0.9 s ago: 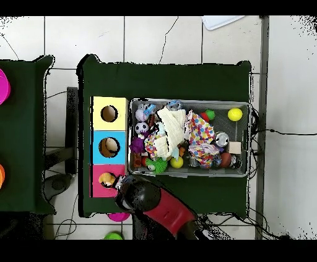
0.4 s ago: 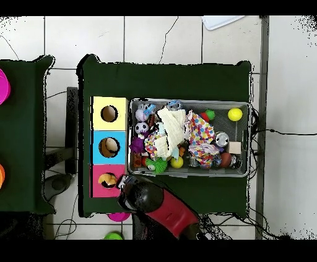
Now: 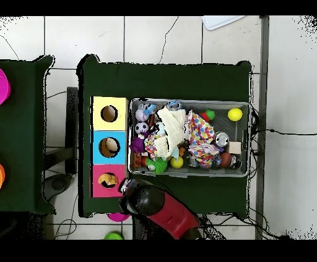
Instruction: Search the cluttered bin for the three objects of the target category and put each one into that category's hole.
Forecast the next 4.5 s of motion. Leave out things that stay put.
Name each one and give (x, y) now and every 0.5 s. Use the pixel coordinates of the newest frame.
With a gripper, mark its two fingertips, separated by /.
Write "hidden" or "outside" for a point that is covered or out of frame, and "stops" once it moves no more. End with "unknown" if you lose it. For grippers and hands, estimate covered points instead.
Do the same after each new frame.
gripper: (131, 187)/(132, 187) (127, 186)/(136, 190) (129, 187)/(129, 187) (120, 186)/(120, 186) (117, 185)/(117, 185) (117, 182)/(117, 182) (117, 175)/(117, 175) (114, 172)/(114, 172) (107, 177)/(107, 177) (103, 183)/(103, 183)

